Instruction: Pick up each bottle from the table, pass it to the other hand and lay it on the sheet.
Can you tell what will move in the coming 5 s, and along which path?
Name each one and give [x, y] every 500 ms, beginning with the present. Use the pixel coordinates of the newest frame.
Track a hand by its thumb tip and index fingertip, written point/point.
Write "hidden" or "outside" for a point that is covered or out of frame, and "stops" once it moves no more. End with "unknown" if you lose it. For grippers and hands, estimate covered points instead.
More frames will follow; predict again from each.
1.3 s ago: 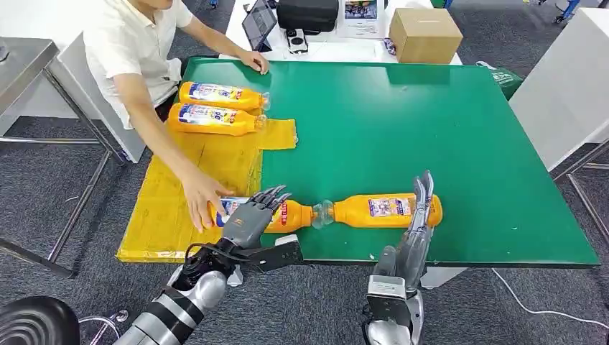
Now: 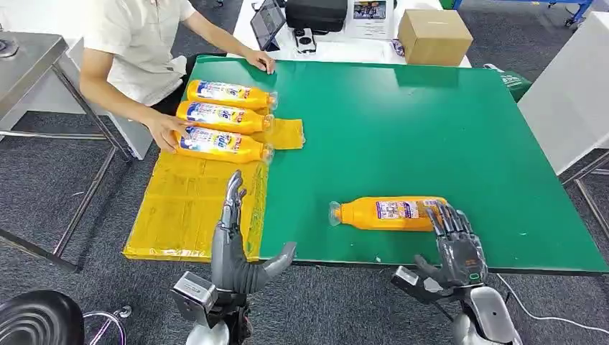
orange detergent bottle: [391, 213] [391, 213] [391, 213] [391, 213] [391, 212] [393, 209] [397, 207] [385, 208] [352, 215] [319, 221] [279, 222]
left robot hand: [293, 245]/[239, 171] [297, 245]/[243, 171] [301, 245]/[250, 171] [305, 245]/[259, 171] [308, 245]/[264, 171] [308, 245]/[266, 171] [309, 245]/[266, 172] [309, 248]/[267, 177] [307, 255]/[270, 192] [305, 263]/[273, 207] [297, 241]/[263, 188]
right robot hand: [418, 257]/[428, 209] [419, 247]/[418, 199] [415, 241]/[414, 193] [409, 238]/[411, 188] [409, 234]/[411, 185] [412, 232]/[417, 188] [415, 233]/[424, 194] [405, 238]/[414, 200] [371, 247]/[380, 208] [336, 256]/[346, 217] [296, 261]/[304, 219]
human hand on the left: [190, 125]/[187, 137] [198, 65]/[200, 73] [194, 26]/[199, 33] [194, 37]/[199, 38] outside outside outside outside outside outside outside

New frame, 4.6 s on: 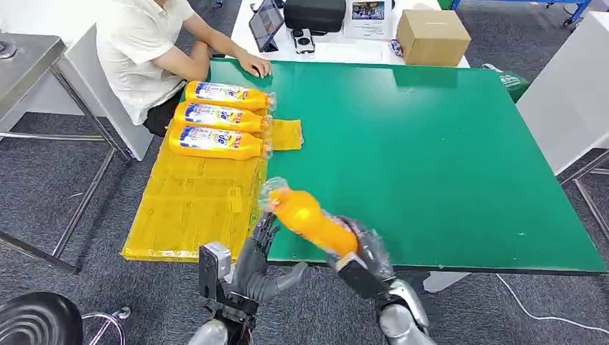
orange detergent bottle: [312, 222] [270, 222] [263, 212] [259, 209] [250, 205] [248, 204] [241, 202] [233, 205] stops
left robot hand: [304, 264]/[273, 210] [295, 235]/[261, 182] [292, 225]/[264, 193] [288, 222]/[260, 193] [279, 220]/[250, 193] [271, 223]/[241, 189] [244, 223]/[248, 182] [233, 227]/[247, 185] [234, 227]/[253, 181] [249, 218]/[269, 170] [255, 221]/[256, 179]
right robot hand: [329, 257]/[339, 218] [288, 262]/[295, 219] [281, 255]/[289, 212] [274, 268]/[288, 205] [279, 255]/[313, 193] [315, 235]/[373, 178] [334, 210]/[412, 164] [322, 213]/[395, 166] [311, 222]/[376, 172] [314, 230]/[375, 179] [330, 245]/[375, 186]

